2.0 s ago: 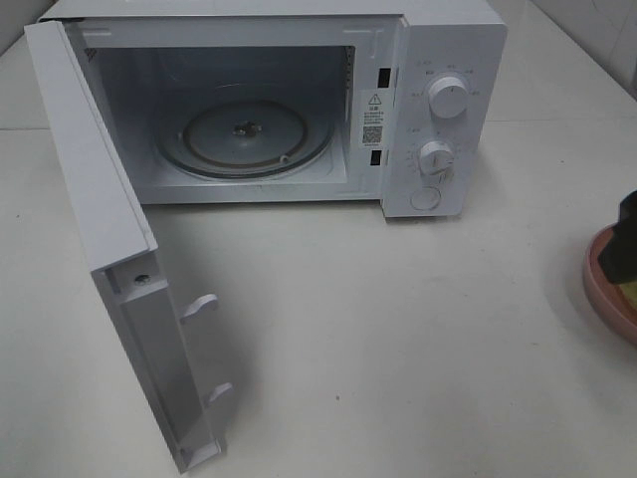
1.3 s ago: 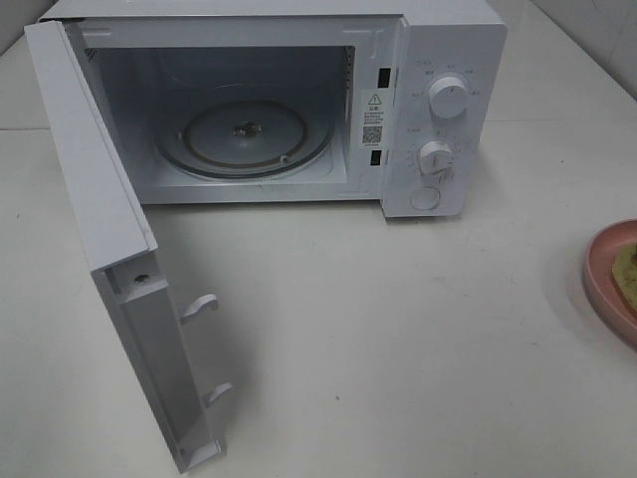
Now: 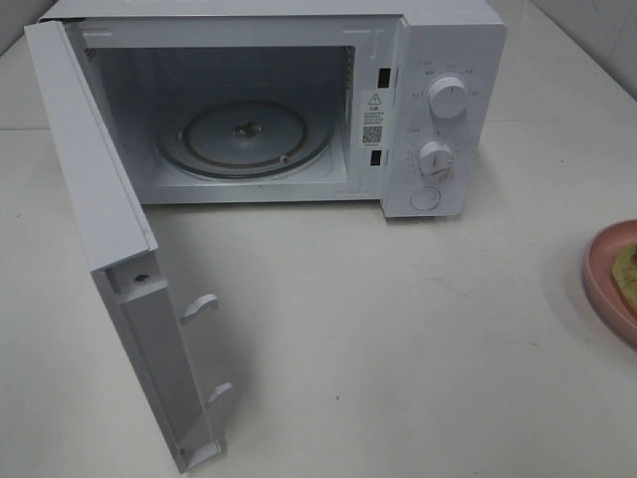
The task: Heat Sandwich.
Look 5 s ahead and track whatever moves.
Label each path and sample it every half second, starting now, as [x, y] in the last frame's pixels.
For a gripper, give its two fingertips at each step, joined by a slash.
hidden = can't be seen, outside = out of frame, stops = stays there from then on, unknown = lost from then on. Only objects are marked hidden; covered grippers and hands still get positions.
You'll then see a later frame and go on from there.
white microwave door: [115, 231] [115, 231] [115, 231] [115, 231] [115, 231] [115, 231] [115, 231] [115, 231] [115, 231] [154, 208] [221, 152]
left gripper: outside outside outside outside outside outside outside outside outside [92, 154]/[105, 210] [170, 145]/[184, 196]

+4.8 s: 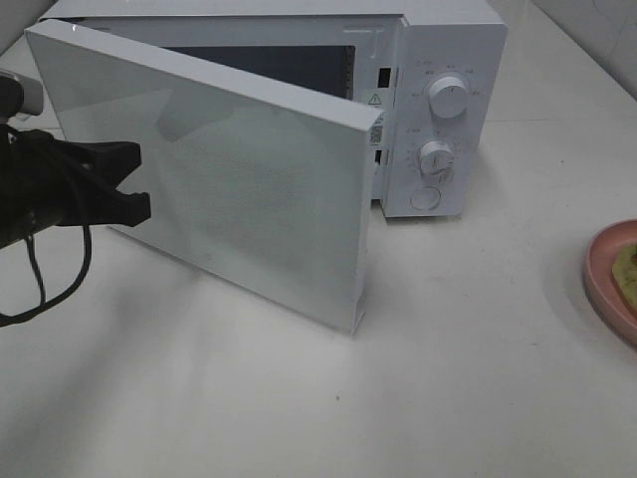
white microwave door: [212, 173] [231, 131] [231, 129] [231, 126] stops
left gripper: [138, 154]/[148, 207] [217, 132]/[236, 178] [289, 108]/[316, 147] [342, 104]/[372, 139] [364, 105]/[398, 136] [368, 112]/[404, 141] [366, 127]/[403, 156] [316, 136]/[351, 170] [194, 135]/[225, 182] [73, 135]/[98, 195] [0, 134]/[22, 202]

